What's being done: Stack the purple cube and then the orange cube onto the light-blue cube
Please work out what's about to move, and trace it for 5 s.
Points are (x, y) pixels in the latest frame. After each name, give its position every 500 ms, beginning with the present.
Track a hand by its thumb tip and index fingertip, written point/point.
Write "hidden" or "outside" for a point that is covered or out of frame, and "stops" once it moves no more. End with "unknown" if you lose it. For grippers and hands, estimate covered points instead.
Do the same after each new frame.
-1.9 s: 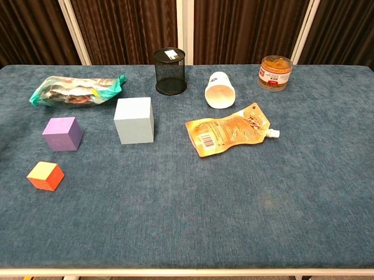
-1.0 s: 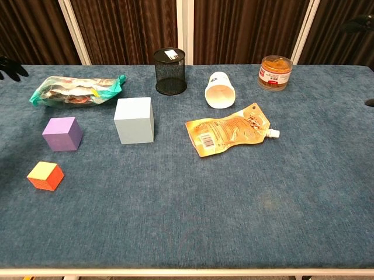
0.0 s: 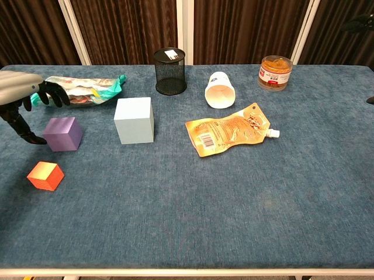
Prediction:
purple cube: (63, 134) (63, 134) (63, 134) (59, 119) (72, 90) (102, 76) (112, 86) (122, 91) (131, 93) (132, 97) (131, 100)
left robot hand: (47, 143)/(69, 104) (53, 148)/(69, 116) (61, 139)/(71, 117) (57, 124)/(64, 103) (71, 94)/(76, 71) (102, 79)/(107, 58) (113, 89)/(118, 67) (124, 94)/(128, 73) (134, 96)/(137, 75) (134, 101)/(138, 79) (130, 101)/(143, 66)
right robot hand: (366, 101)/(341, 28) (366, 103)/(341, 31) (365, 105)/(339, 34) (368, 105)/(341, 34) (368, 102)/(342, 29) (368, 102)/(342, 28) (366, 105)/(340, 32) (366, 107)/(341, 36) (370, 106)/(345, 36) (370, 110)/(345, 41) (372, 108)/(347, 38)

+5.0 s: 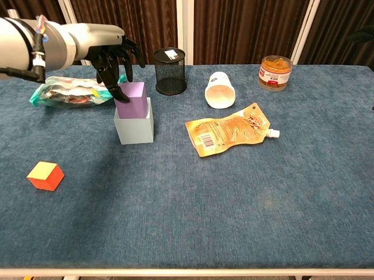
orange cube: (46, 176) (46, 176) (46, 176) (46, 176) (46, 176) (46, 176) (46, 176) (27, 136) (32, 78) (76, 63) (110, 70)
left robot hand: (130, 101)/(143, 66) (54, 100)/(60, 69) (6, 115)/(16, 83) (4, 162)/(29, 126) (23, 193)/(52, 160) (32, 185)/(57, 156) (39, 185)/(54, 164) (20, 144)/(31, 122) (26, 86)/(35, 64) (71, 70)/(78, 49) (106, 77)/(113, 57)

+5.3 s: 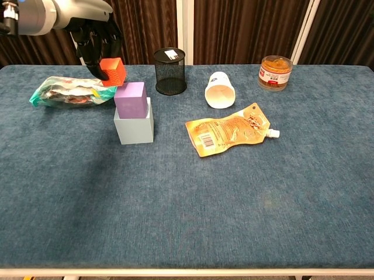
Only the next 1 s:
orange cube: (113, 72) (120, 76) (123, 80)
left robot hand: (108, 79)/(115, 58) (115, 83)/(122, 63) (118, 88)/(126, 67)

